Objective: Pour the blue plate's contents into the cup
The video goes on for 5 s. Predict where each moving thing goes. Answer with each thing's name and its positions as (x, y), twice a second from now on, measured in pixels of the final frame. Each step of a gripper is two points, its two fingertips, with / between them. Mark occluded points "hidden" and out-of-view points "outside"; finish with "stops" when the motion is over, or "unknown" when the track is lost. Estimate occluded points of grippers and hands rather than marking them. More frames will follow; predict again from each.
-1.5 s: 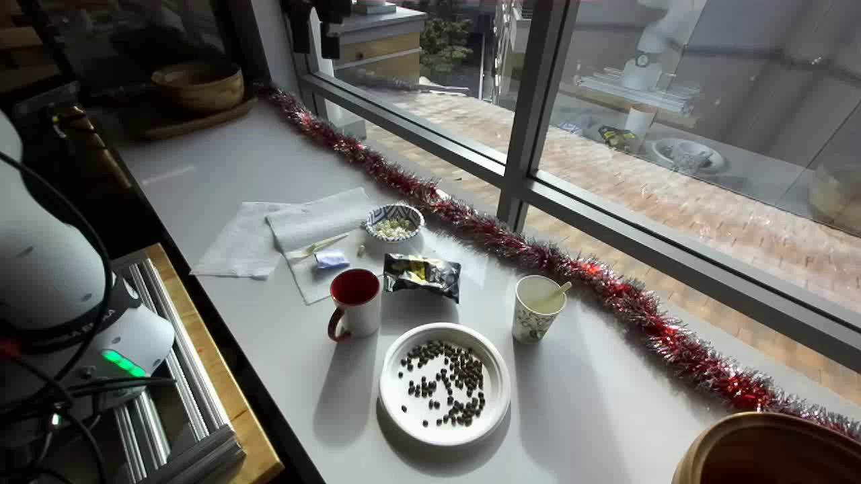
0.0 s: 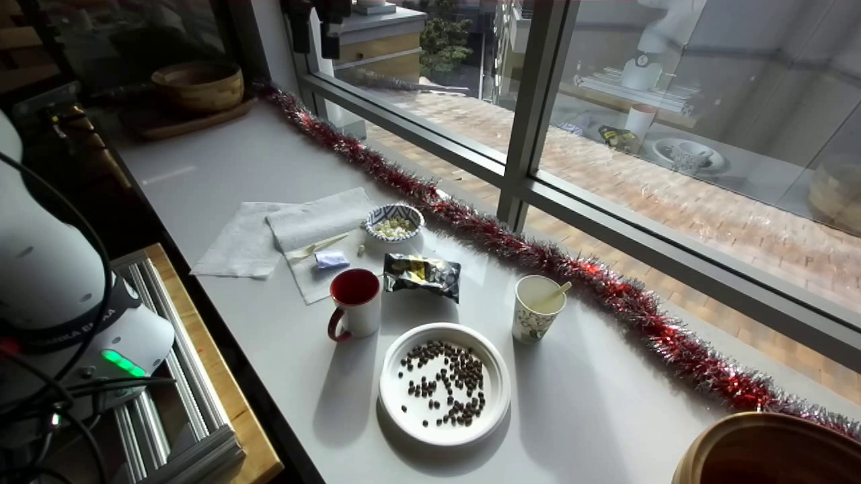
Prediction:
gripper: (332, 58)/(306, 54) (346, 81)/(315, 72) (384, 141)/(353, 121) (399, 182)/(374, 153) (415, 201)/(389, 175) (414, 204)/(389, 177) (416, 220)/(392, 193) (420, 235)/(399, 208) (418, 243)/(397, 216) (417, 241)/(402, 222) (413, 233)/(410, 228)

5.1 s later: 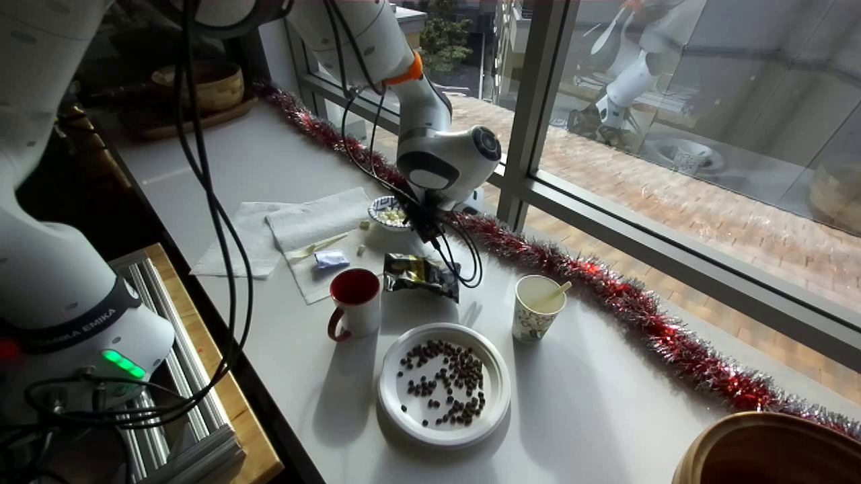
blue patterned paper bowl: (396, 215) (410, 197) (424, 180) (444, 166) (484, 171) (525, 214) (533, 241) (534, 244) (548, 265) (561, 267) (577, 276)
gripper: (414, 231)/(412, 229) (417, 225)/(416, 223) (425, 204)/(424, 202) (470, 179)/(469, 177) (513, 192)/(512, 190) (562, 232)/(561, 230) (568, 256)/(567, 255) (571, 258)/(569, 256) (589, 271)/(586, 270) (601, 265)/(599, 264) (618, 267)/(615, 267)

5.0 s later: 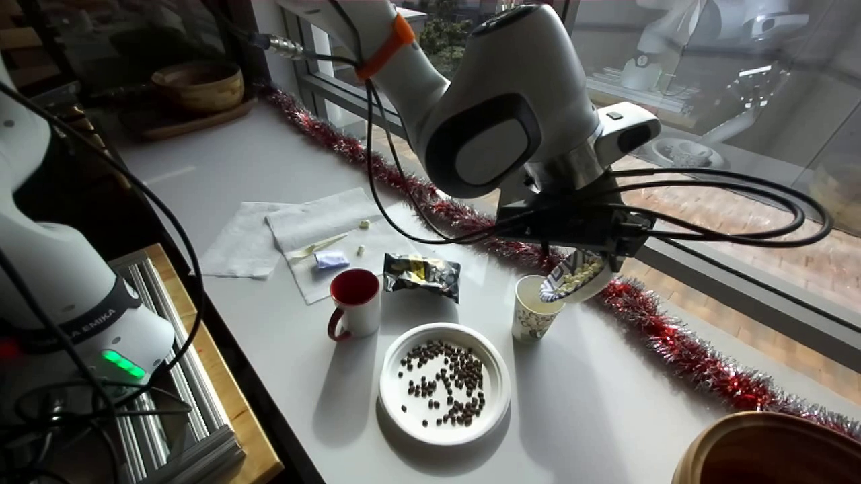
gripper: (618, 267)/(615, 267) (631, 275)/(628, 275) (616, 273)/(613, 273) (597, 255)/(595, 255) (606, 245)/(604, 245) (611, 250)/(609, 250) (607, 259)/(604, 260) (608, 259)/(605, 259) (606, 259)/(603, 259) (604, 254)/(602, 255) (603, 244)/(601, 245)

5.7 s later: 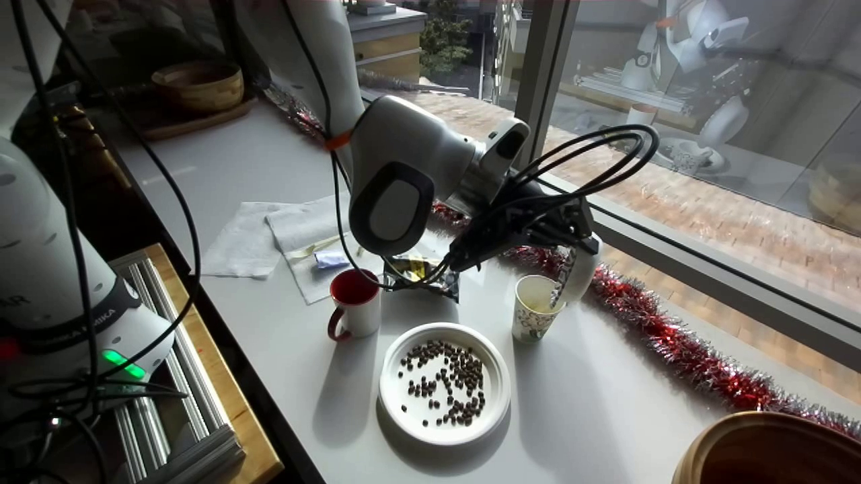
blue patterned paper bowl: (576, 273) (581, 260) (576, 257) (571, 253) (570, 228) (537, 203) (474, 203) (418, 227) (368, 247) (366, 240) (361, 215)
gripper: (594, 246)/(592, 247) (594, 233)/(592, 234) (581, 225)/(579, 226) (575, 226)/(573, 227) (593, 198)/(592, 199) (558, 176)/(556, 177) (486, 173)/(484, 173) (411, 217)/(410, 217) (398, 248)/(397, 247) (397, 242)/(396, 242) (394, 228)/(393, 228)

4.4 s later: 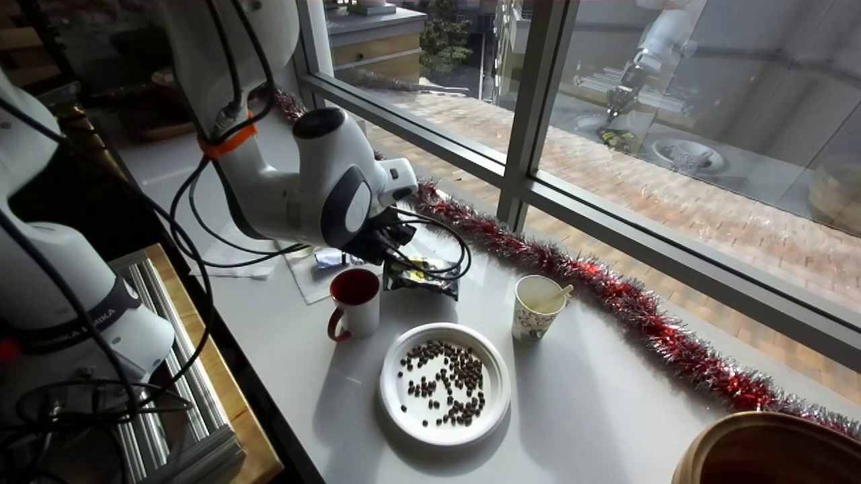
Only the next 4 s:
blue patterned paper bowl: (367, 246) (361, 217) hidden hidden hidden hidden (390, 230) stops
gripper: (398, 244)/(397, 244) (394, 229)/(392, 229) (404, 224)/(403, 223) (424, 219)/(423, 218) (424, 225)/(423, 224) (414, 228)/(414, 227) (410, 239)/(409, 238) (430, 233)/(416, 222) (471, 205)/(438, 192)

